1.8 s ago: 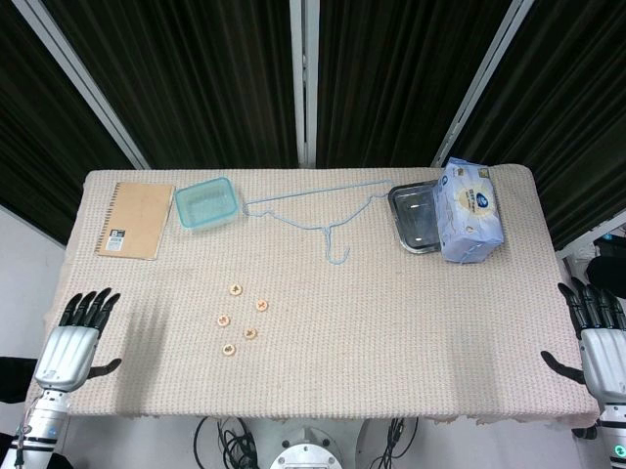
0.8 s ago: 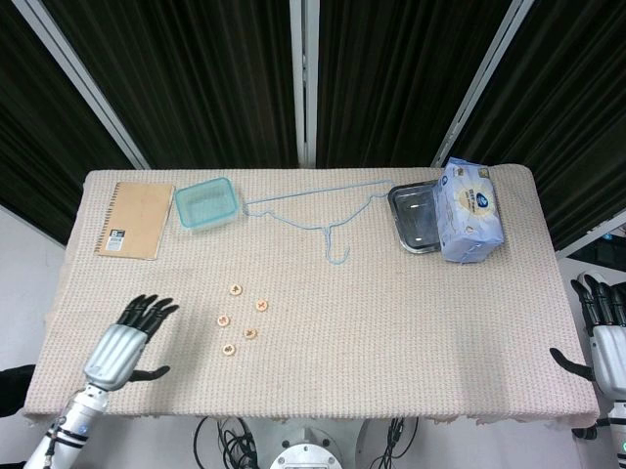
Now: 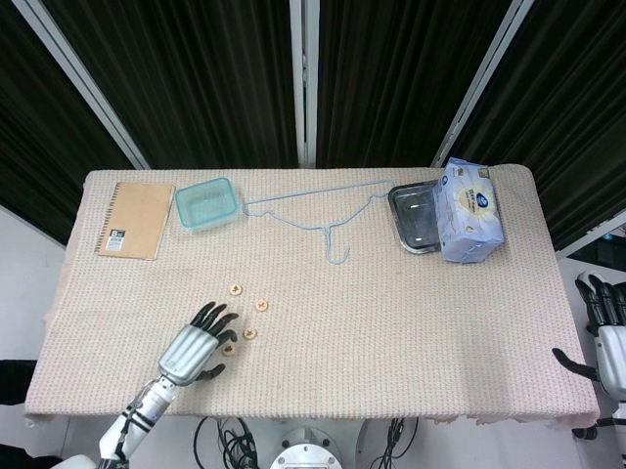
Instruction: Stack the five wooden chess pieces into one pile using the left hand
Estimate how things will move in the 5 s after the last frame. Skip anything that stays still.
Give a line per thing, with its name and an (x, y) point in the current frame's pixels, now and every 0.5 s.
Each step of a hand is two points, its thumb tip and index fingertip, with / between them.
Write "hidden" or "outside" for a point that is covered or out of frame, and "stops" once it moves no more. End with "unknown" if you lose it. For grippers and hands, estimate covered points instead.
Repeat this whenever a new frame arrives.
round wooden chess piece: (229, 349) (229, 349) (228, 350) (227, 350) (224, 344) (225, 327) (226, 322) stops
left robot hand: (224, 365)/(235, 341) (224, 361)/(234, 341) (225, 359)/(233, 343) (225, 359)/(232, 345) (222, 351)/(228, 338) (223, 334)/(228, 321) (224, 329)/(229, 316) (223, 328)/(228, 315) (222, 327)/(228, 312) (223, 315)/(230, 296) (237, 296)/(244, 278)

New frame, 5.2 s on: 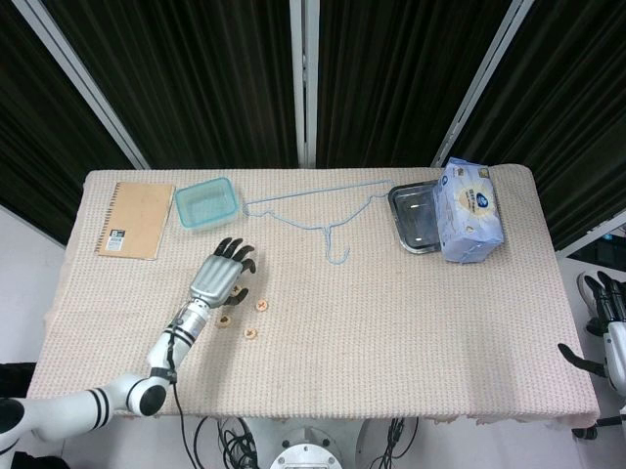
round wooden chess piece: (236, 289) hidden (235, 289) (234, 288) (234, 290) (238, 287) (229, 309) (225, 318) stops
left robot hand: (246, 289)/(253, 273) (248, 294)/(254, 278) (239, 295)/(244, 279) (233, 296)/(238, 281) (233, 297)/(237, 284) (238, 295)/(242, 281) (229, 317)/(233, 303) (225, 325)/(229, 312) stops

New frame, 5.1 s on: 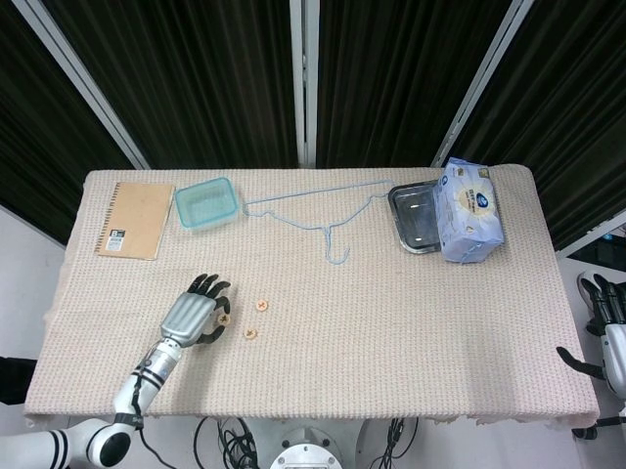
left robot hand: (223, 326)/(227, 314) (223, 326)/(232, 307) (231, 337)/(245, 315) (228, 334)/(240, 319) (226, 336)/(237, 323) (224, 336)/(234, 324) (223, 336)/(232, 324) (222, 335)/(231, 324) (228, 336)/(239, 320) (238, 339)/(250, 322) (246, 344)/(257, 326)

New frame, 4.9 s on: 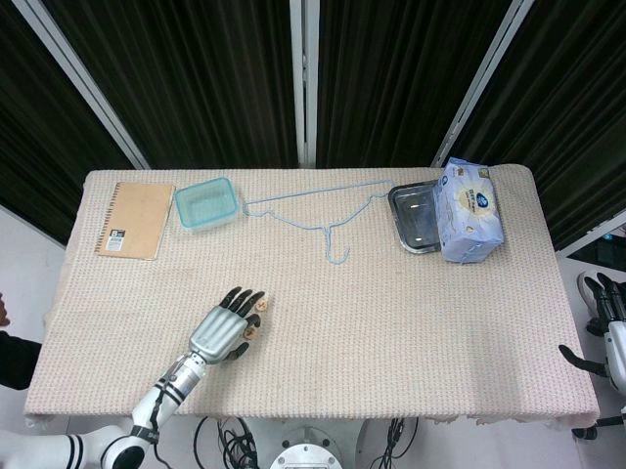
round wooden chess piece: (249, 333) (249, 333) (249, 333) (247, 334) (246, 328) (230, 323) (225, 322) stops
left robot hand: (246, 344)/(257, 326) (246, 342)/(254, 326) (246, 342)/(254, 327) (247, 341)/(252, 329) (246, 336)/(251, 322) (230, 331)/(236, 318) (225, 329)/(230, 316) (222, 327)/(227, 314) (224, 326)/(228, 313) (222, 325)/(227, 313) (224, 326)/(232, 308)

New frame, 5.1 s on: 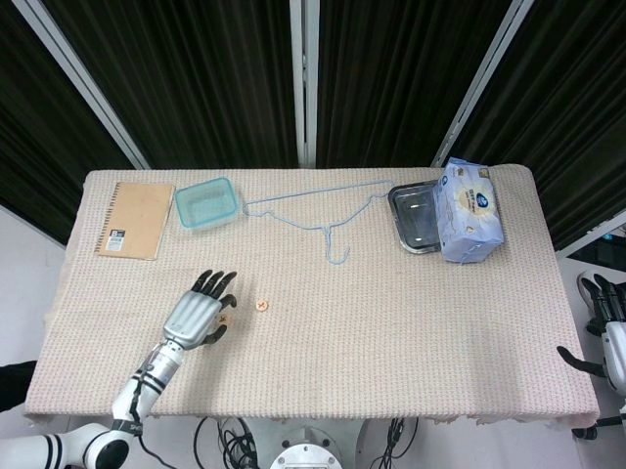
round wooden chess piece: (261, 305) (261, 305) (261, 305) (261, 305) (260, 307) (258, 308) (255, 307) (238, 310) (218, 317) stops
left robot hand: (225, 326)/(234, 307) (253, 318)/(262, 298) (259, 315)/(268, 294) (258, 316)/(266, 297) (259, 315)/(264, 301) (257, 315)/(261, 302) (255, 314)/(259, 301) (237, 318)/(242, 304) (217, 325)/(221, 310) stops

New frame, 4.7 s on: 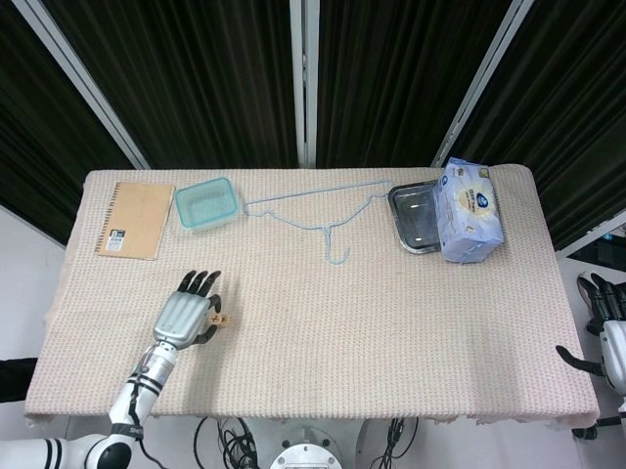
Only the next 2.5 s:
left robot hand: (214, 326)/(218, 312) (221, 324)/(224, 311) (220, 325)/(223, 312) (220, 325)/(224, 313) (219, 326)/(227, 303) (174, 315)/(176, 267)

